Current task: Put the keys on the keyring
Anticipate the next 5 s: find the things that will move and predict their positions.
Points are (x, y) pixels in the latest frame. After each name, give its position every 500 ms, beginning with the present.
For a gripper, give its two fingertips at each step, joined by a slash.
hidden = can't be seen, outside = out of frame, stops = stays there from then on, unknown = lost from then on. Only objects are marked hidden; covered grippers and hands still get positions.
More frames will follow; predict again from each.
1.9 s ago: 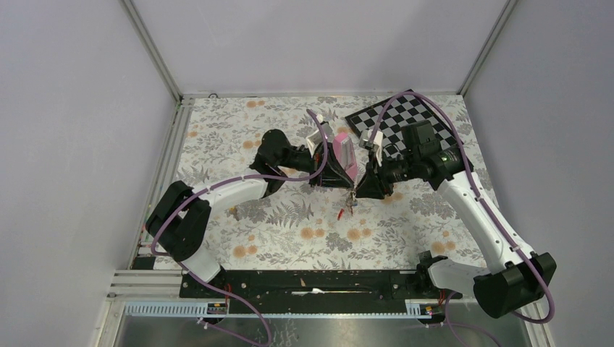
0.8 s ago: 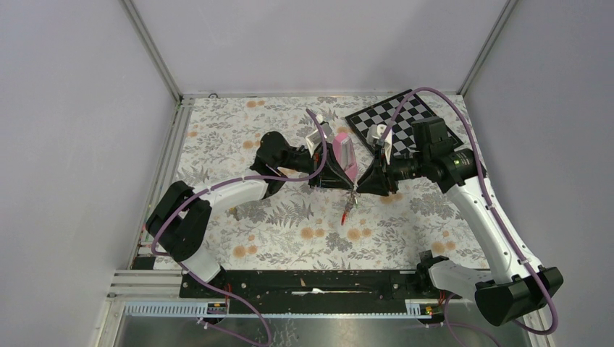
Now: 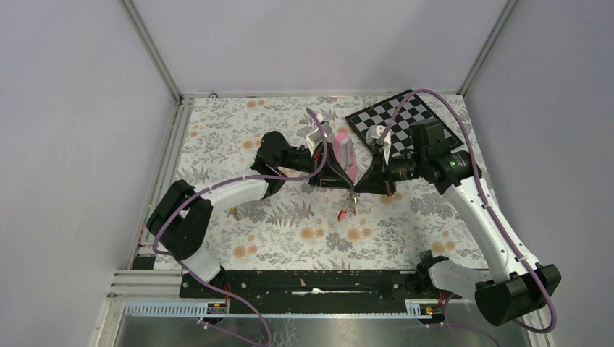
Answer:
large keyring with red grip and tagged keys: (349, 203) (356, 199) (367, 198) (370, 204) (370, 207) (371, 209) (369, 210) (368, 212) (362, 212) (354, 202) (352, 202)
robot's left gripper: (354, 186)/(354, 187) (357, 169)/(355, 179) (361, 173)/(358, 186) (364, 182)/(361, 193) (374, 184)/(371, 193) (374, 186)/(372, 192) (375, 189)/(374, 192) (374, 194)/(374, 194) (368, 197)/(368, 197) (356, 183)/(356, 183) (355, 183)/(355, 183)
robot's right gripper: (354, 189)/(354, 189) (362, 184)/(362, 184) (373, 180)/(373, 180) (381, 189)/(381, 189) (378, 191)/(378, 191) (377, 192)/(377, 192) (377, 192)/(377, 192) (376, 195)/(376, 195) (371, 196)/(373, 187) (366, 187)/(368, 177) (360, 186)/(361, 179)

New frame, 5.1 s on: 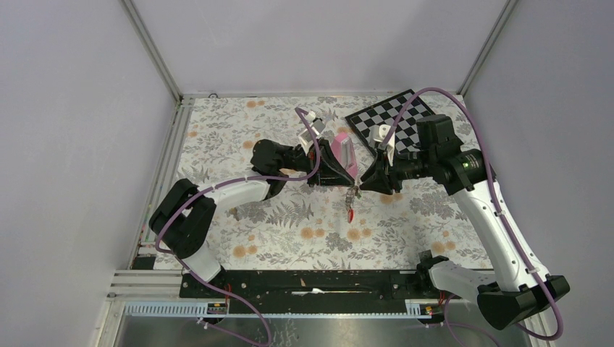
large keyring with red grip and tagged keys: (352, 202) (353, 203) (351, 202) (351, 203) (351, 203) (351, 204) (350, 205) (351, 204) (366, 197) (377, 202) (385, 198)
robot's left gripper: (355, 183)/(355, 183) (355, 183)/(355, 183) (355, 183)/(355, 183) (355, 183)/(354, 183) (355, 184)/(354, 184) (355, 185)/(355, 185) (356, 185)/(355, 185) (356, 184)/(356, 184) (361, 172)/(359, 179) (358, 179)/(356, 186) (353, 177)/(352, 184)
robot's right gripper: (360, 186)/(360, 179) (359, 187)/(360, 180) (359, 188)/(360, 180) (359, 189)/(359, 182) (359, 190)/(360, 182) (359, 188)/(359, 184) (358, 190)/(358, 186) (359, 188)/(359, 188) (373, 182)/(373, 182) (387, 185)/(387, 185) (396, 181)/(396, 181)

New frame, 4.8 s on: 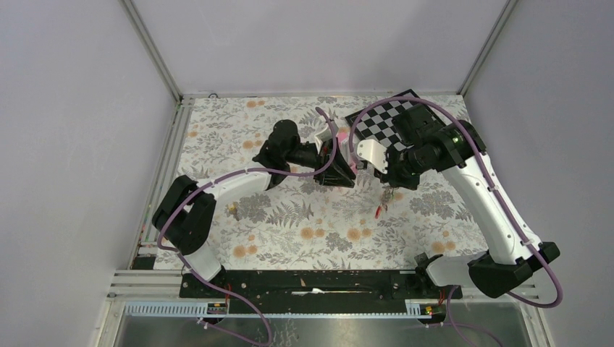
large keyring with red grip and tagged keys: (385, 199) (385, 197) (384, 199) (361, 211) (346, 212) (341, 211) (344, 211) (344, 211) (344, 211) (341, 211) (339, 212)
robot's left gripper: (356, 177)/(354, 184) (350, 178)/(349, 185) (345, 177)/(344, 185) (342, 177)/(341, 186) (346, 186)/(342, 196) (345, 190)/(344, 196) stops
robot's right gripper: (392, 185)/(392, 185) (400, 178)/(400, 178) (397, 184)/(397, 184) (368, 205)/(368, 205) (351, 198)/(351, 198) stops

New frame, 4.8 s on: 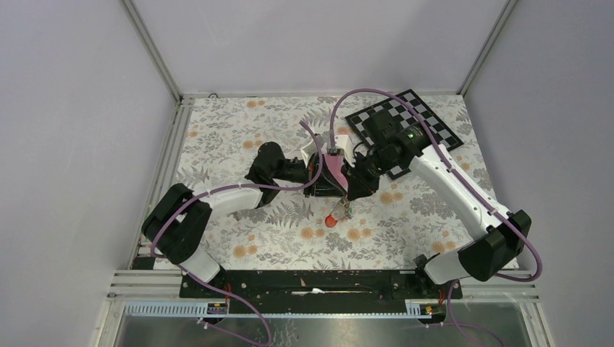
large keyring with red grip and tagged keys: (339, 212) (340, 211) (341, 211) (340, 210) (337, 207) (334, 206) (336, 212) (338, 214) (343, 214) (352, 214) (360, 214)
robot's right gripper: (349, 198)/(349, 196) (354, 199)/(355, 190) (351, 201)/(350, 194) (348, 200)/(348, 200) (346, 200)/(346, 200) (345, 199)/(345, 199) (347, 203)/(347, 203) (349, 202)/(349, 202) (351, 204)/(351, 204) (354, 199)/(354, 199) (362, 196)/(362, 196)

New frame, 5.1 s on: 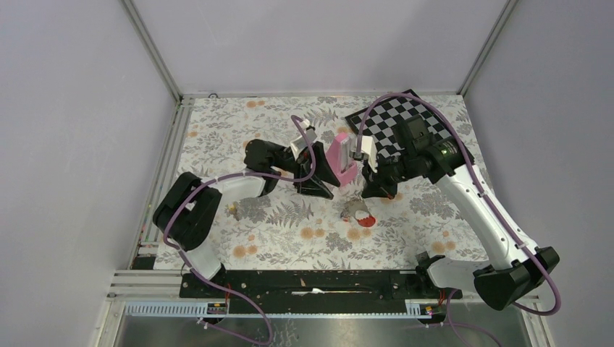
large keyring with red grip and tagged keys: (359, 212) (341, 215) (350, 229) (362, 234) (365, 235) (365, 235) (365, 235) (365, 235) (365, 235) (365, 235) (364, 227)
robot's left gripper: (340, 184)/(333, 195) (309, 151)/(305, 164) (296, 143)/(290, 161) (291, 142)/(284, 157) (284, 140)/(278, 150) (280, 125)/(274, 138) (271, 115)/(285, 130) (257, 151)/(273, 167) (256, 158)/(271, 174) stops
robot's right gripper: (362, 195)/(362, 195) (350, 200)/(350, 200) (384, 226)/(384, 226) (398, 232)/(398, 232) (398, 235)/(403, 223) (385, 223)/(391, 211) (385, 232)/(389, 219) (399, 253)/(399, 239) (392, 250)/(391, 237) (392, 251)/(391, 240) (390, 246)/(389, 242)

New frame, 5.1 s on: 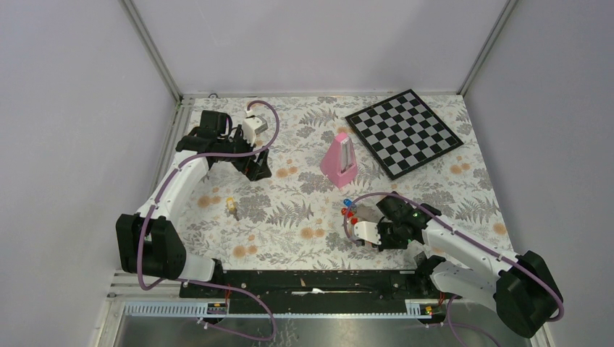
large keyring with red grip and tagged keys: (364, 223) (372, 215) (358, 209) (320, 199) (317, 204) (317, 204) (319, 195) (319, 196) (325, 202) (323, 200) (323, 192)
robot's left gripper: (256, 158)/(271, 174) (262, 156)/(276, 171) (289, 155)/(295, 172) (317, 169)/(314, 187) (320, 176)/(318, 184) (324, 175)/(323, 178) (323, 174)/(323, 175) (319, 179)/(319, 180) (321, 184)/(321, 185) (323, 184)/(323, 184) (314, 162)/(315, 179)
robot's right gripper: (389, 244)/(389, 243) (378, 236)/(378, 236) (345, 206)/(345, 206) (321, 184)/(321, 184) (321, 174)/(321, 174) (322, 171)/(322, 171) (324, 173)/(324, 170) (328, 179)/(330, 167) (326, 189)/(326, 176) (324, 182)/(324, 177) (323, 168)/(323, 168)

